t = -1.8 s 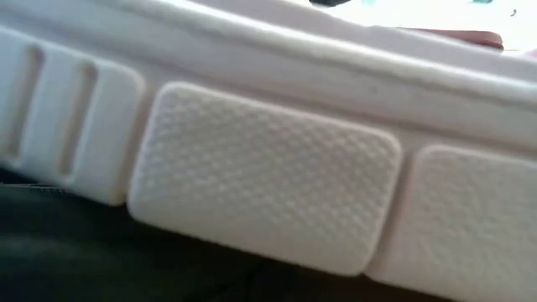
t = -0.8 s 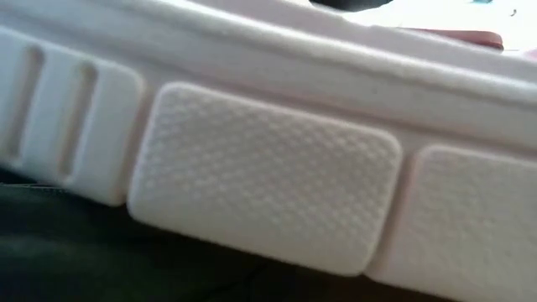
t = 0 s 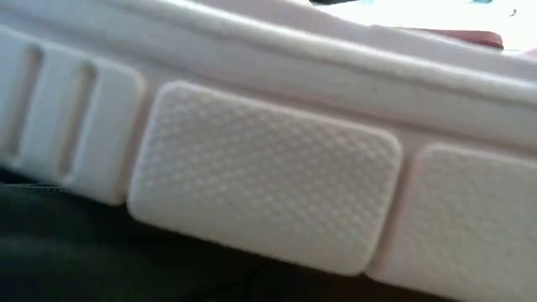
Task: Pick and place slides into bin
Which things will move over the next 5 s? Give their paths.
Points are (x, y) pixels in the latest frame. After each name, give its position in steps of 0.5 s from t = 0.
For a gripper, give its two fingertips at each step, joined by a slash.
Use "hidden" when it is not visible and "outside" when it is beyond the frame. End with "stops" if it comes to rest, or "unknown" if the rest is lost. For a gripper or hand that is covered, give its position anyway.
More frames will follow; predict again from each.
red slide sandal: (426, 44) (426, 44) (426, 44) (426, 44) (426, 44) (426, 44) (426, 44) (426, 44) (426, 44) (427, 42) (431, 34)
black robot gripper: outside outside outside outside outside outside (358, 11)/(382, 10) (356, 17)/(376, 18) (352, 21)/(370, 22) (347, 24)/(366, 24) (347, 25)/(366, 25)

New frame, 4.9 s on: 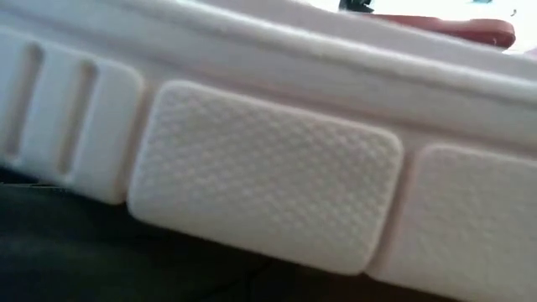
black robot gripper: (347, 25)/(366, 25) (347, 23)/(364, 23) (354, 25)/(373, 25) (362, 25)/(381, 25) (364, 25)/(383, 25) (359, 25)/(378, 25) (355, 25)/(373, 25) (352, 25)/(371, 25) (350, 25)/(369, 25) stops

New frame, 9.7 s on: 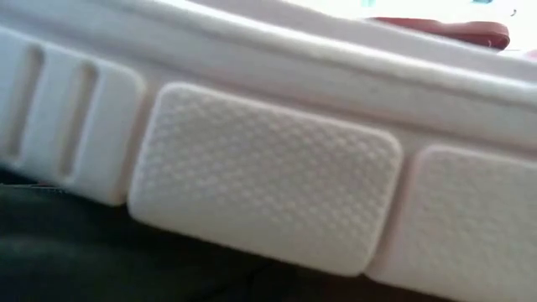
black robot gripper: outside outside outside (368, 8)/(378, 13) (384, 13)/(396, 16) (405, 17)/(441, 16) (430, 18)/(483, 15) (472, 23)/(491, 23) (512, 28)/(531, 21) (524, 27)/(535, 33) (512, 23)/(525, 44)

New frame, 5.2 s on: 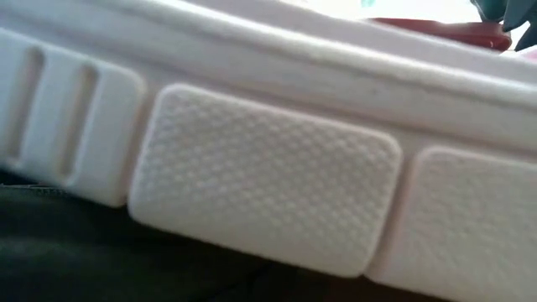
pink and white slide sandal: (529, 61) (529, 61) (529, 61) (529, 61) (529, 61) (529, 61) (529, 61) (529, 61) (509, 65) (473, 60) (430, 43)
black robot gripper: (504, 32)/(516, 50) (500, 28)/(511, 49) (494, 42)/(508, 54) (489, 54)/(506, 58) (475, 57)/(495, 60) (467, 60)/(495, 64) (472, 60)/(495, 64) (472, 60)/(498, 64) (446, 61)/(475, 67) (434, 50)/(477, 64) (425, 32)/(471, 57)

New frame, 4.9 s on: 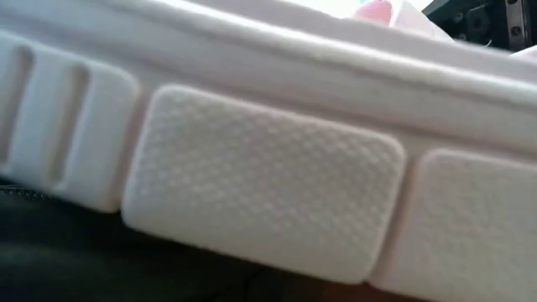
pink and white slide sandal: (436, 46) (407, 29) hidden hidden hidden hidden hidden hidden hidden hidden hidden
black robot gripper: (424, 34)/(470, 59) (428, 25)/(474, 52) (446, 40)/(478, 44) outside outside outside outside outside outside outside outside

